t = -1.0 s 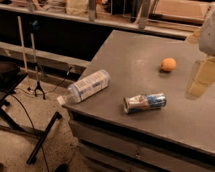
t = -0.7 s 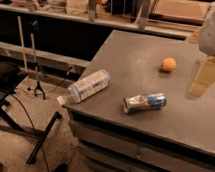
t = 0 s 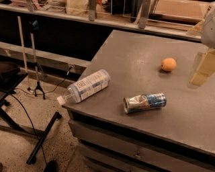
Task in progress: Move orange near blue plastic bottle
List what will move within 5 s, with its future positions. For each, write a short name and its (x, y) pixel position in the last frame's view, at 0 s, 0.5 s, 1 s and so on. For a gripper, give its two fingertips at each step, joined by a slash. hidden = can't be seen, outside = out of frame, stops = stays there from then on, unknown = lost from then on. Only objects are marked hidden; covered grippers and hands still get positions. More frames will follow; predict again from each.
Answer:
orange: (169, 64) (169, 64) (169, 64) (169, 64) (169, 64) (169, 64) (169, 64) (169, 64) (168, 64) (165, 61) (153, 59)
robot gripper: (187, 33)/(192, 87) (185, 30)/(192, 77) (183, 33)/(190, 73) (180, 39)/(184, 75) (176, 44)/(178, 78) (174, 46)/(175, 79) (172, 49)/(172, 79) (167, 58)/(169, 74) (167, 59)/(168, 73) (163, 55)/(165, 69) (152, 53)/(153, 68)

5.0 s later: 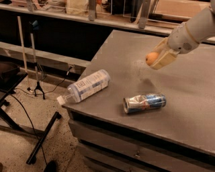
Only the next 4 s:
orange: (153, 59) (142, 63) (134, 68) (129, 71) (125, 73) (123, 74) (120, 76) (120, 78) (120, 81)
robot gripper: (152, 53)/(153, 68) (141, 57)/(143, 72) (132, 60)/(134, 76) (127, 63)/(129, 79) (123, 66)/(125, 82) (120, 67)/(123, 83) (118, 68)/(121, 84) (118, 62)/(124, 89) (118, 55)/(128, 94)

